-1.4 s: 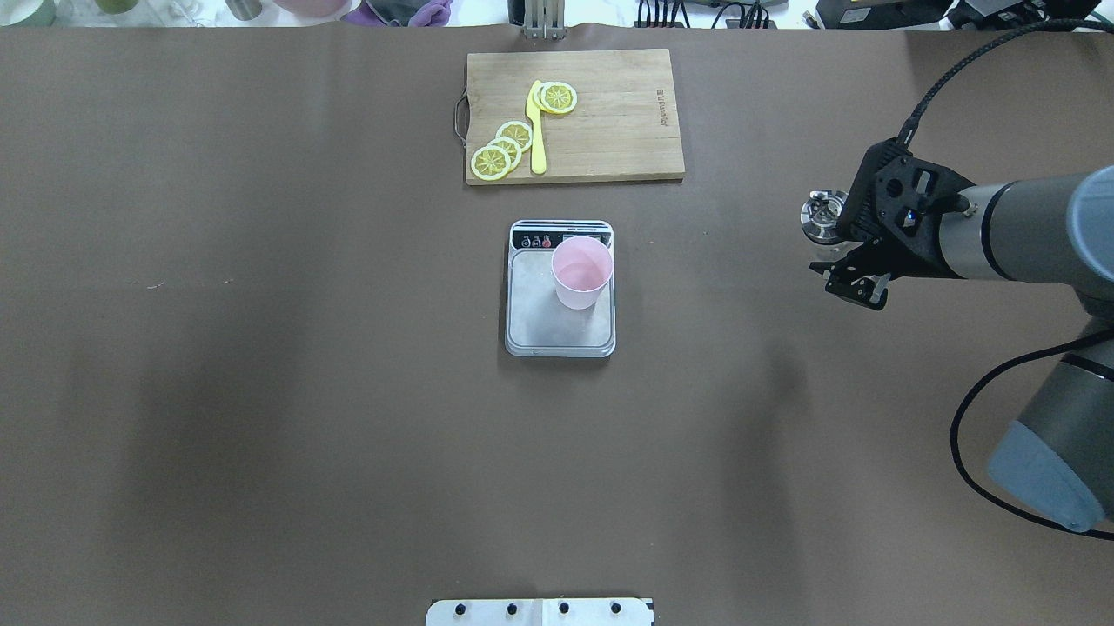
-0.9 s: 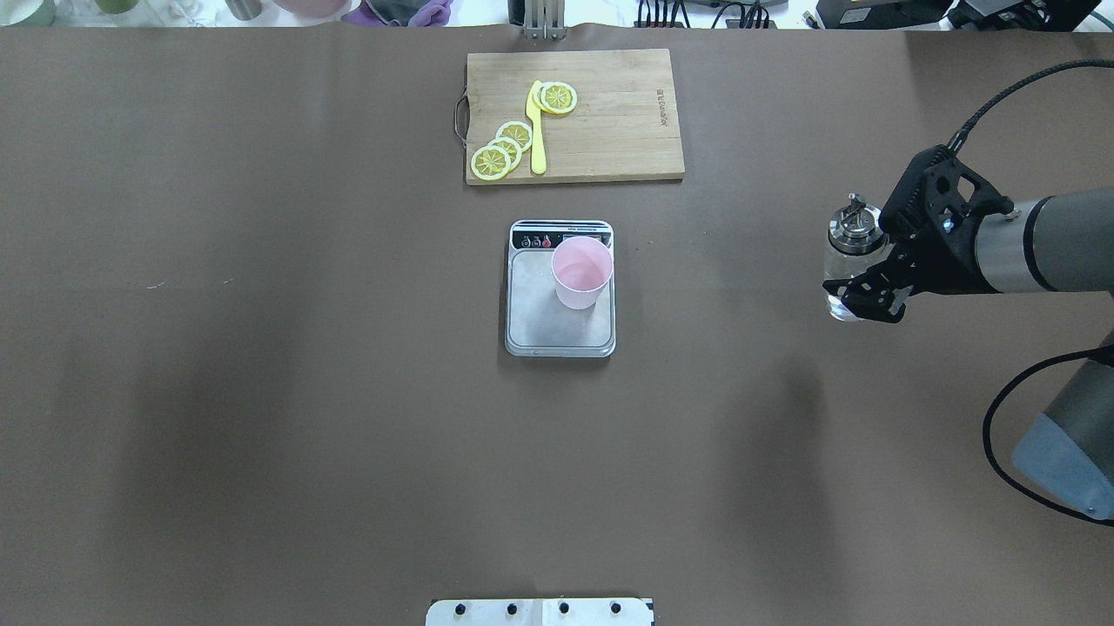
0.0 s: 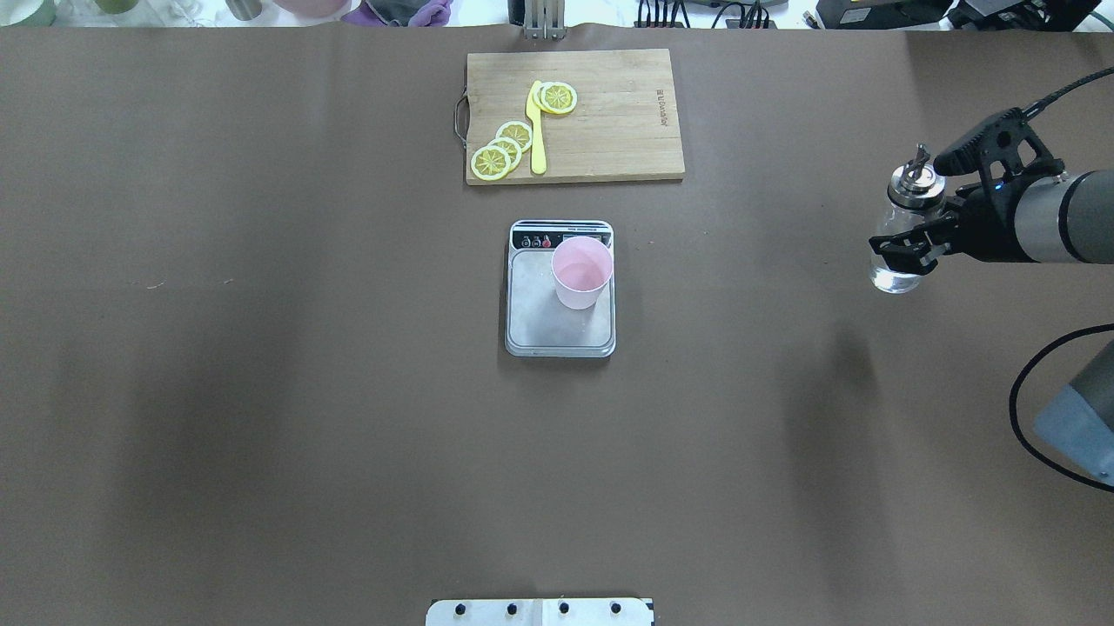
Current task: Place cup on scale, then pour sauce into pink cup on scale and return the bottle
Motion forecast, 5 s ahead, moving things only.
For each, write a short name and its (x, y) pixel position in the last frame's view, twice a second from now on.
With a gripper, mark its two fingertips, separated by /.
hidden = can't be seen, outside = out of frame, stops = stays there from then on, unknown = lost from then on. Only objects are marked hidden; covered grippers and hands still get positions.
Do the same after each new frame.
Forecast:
clear glass sauce bottle with metal spout: (905, 226) (927, 208) (935, 210) (933, 228) (935, 239) (943, 252) (945, 261) (948, 272) stops
robot's right gripper: (869, 236)/(904, 210) (887, 217)/(921, 192) (895, 222)/(922, 191) (892, 240)/(912, 206) (898, 252)/(916, 217) (906, 264)/(923, 230) (911, 275)/(927, 242) (913, 284)/(927, 251) stops

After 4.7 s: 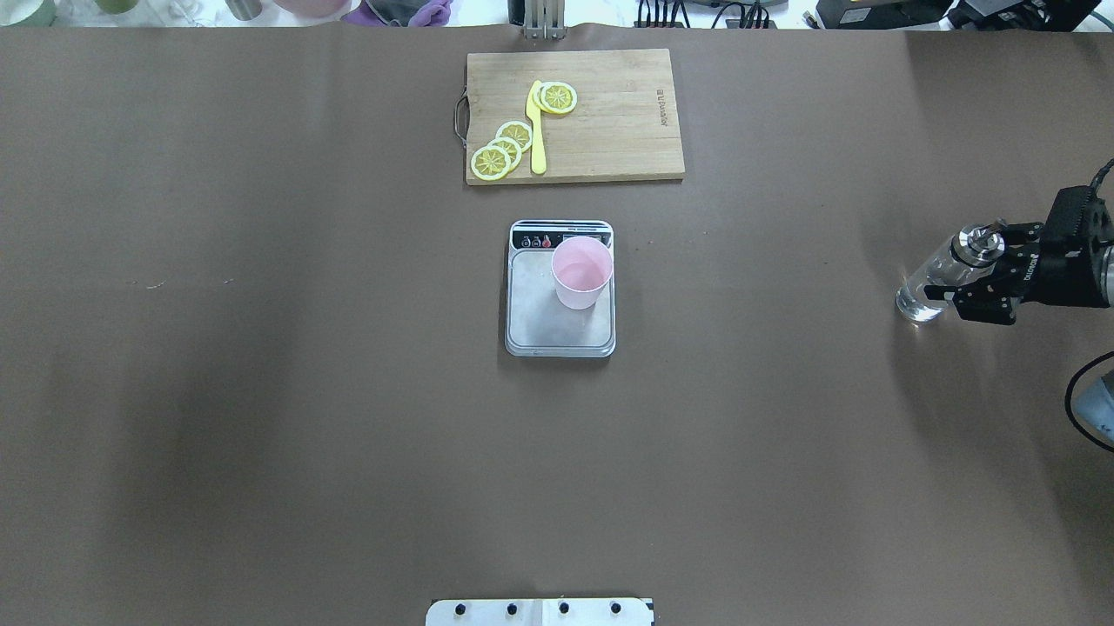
robot's right gripper: (912, 286)/(928, 249) (914, 290)/(935, 244) (915, 290)/(935, 245) (925, 296)/(944, 252) (947, 309)/(964, 265) (991, 313)/(1006, 273) (1048, 265)/(1074, 235) (1074, 190)/(1112, 179) (1092, 151)/outside (1112, 167)/outside outside

